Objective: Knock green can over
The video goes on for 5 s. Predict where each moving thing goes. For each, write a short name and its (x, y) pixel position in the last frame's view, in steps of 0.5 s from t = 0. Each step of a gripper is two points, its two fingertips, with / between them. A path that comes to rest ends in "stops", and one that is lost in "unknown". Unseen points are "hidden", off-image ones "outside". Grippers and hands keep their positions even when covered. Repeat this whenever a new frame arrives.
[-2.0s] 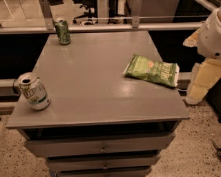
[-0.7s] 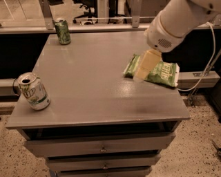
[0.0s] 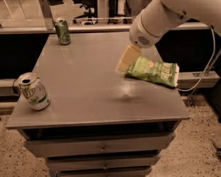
robot gripper: (119, 72)/(131, 33) (112, 68)/(126, 31) (94, 58)/(110, 27) (77, 48)/(94, 22) (65, 44)/(82, 21) (59, 42)/(75, 21) (52, 41)/(69, 21) (49, 41)/(66, 22) (50, 40)/(65, 23) (50, 36)/(61, 24) (53, 32)/(59, 26)

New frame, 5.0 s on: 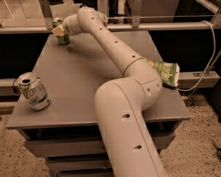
green soda can: (61, 31) (64, 30) (74, 32) (86, 36) (95, 40) (100, 45) (97, 51) (91, 57) (86, 63) (81, 67) (76, 67)
robot gripper: (53, 32)/(59, 26) (56, 31)/(62, 25) (66, 35)/(73, 28) (79, 40)/(85, 32) (89, 46)/(94, 37) (95, 52)/(99, 42) (94, 59)/(95, 48) (90, 66)/(88, 53) (87, 71)/(82, 54) (86, 75)/(76, 51) (89, 78)/(73, 47)

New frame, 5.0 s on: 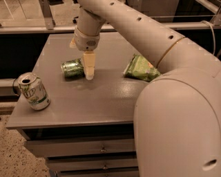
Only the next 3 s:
robot gripper: (89, 78)/(73, 47) (100, 76)/(91, 45) (111, 73)/(109, 43) (121, 71)/(128, 41) (131, 70)/(147, 41) (137, 58)/(164, 31) (141, 42)/(176, 14)

